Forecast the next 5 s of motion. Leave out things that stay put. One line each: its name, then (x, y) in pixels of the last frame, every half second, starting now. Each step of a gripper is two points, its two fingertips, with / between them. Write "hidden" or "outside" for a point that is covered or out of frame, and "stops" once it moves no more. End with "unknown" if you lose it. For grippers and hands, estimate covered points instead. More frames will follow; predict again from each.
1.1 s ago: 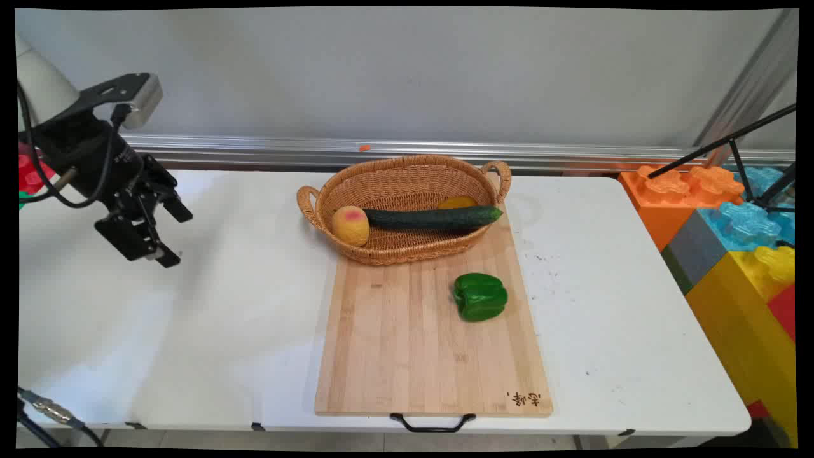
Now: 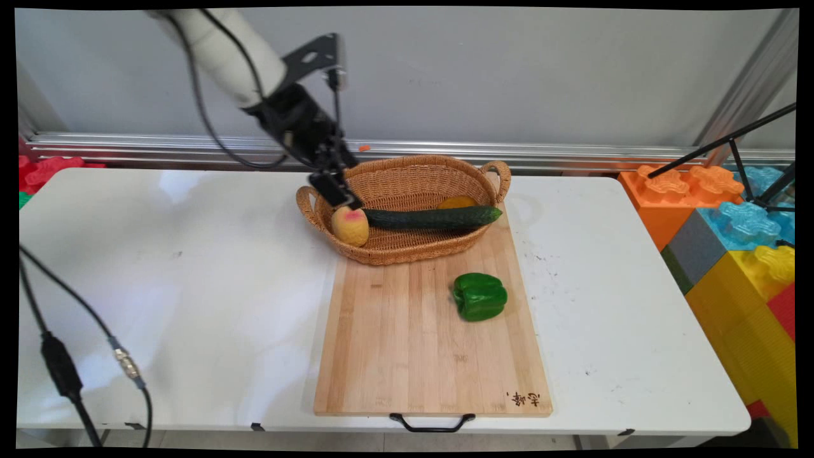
green cucumber: (431, 219) (431, 219) (431, 219) (433, 213) (438, 196) (442, 179) (450, 169) (462, 192) (466, 253) (454, 289) (442, 325)
black robot gripper: (356, 205)/(352, 163) (390, 217)/(396, 173) (399, 231)/(408, 190) (408, 232)/(415, 194) (417, 213)/(422, 181) (426, 194)/(429, 167) (436, 184)/(438, 158) (445, 208)/(446, 180) (446, 269)/(447, 240) (437, 305)/(439, 275) (427, 341)/(430, 311)

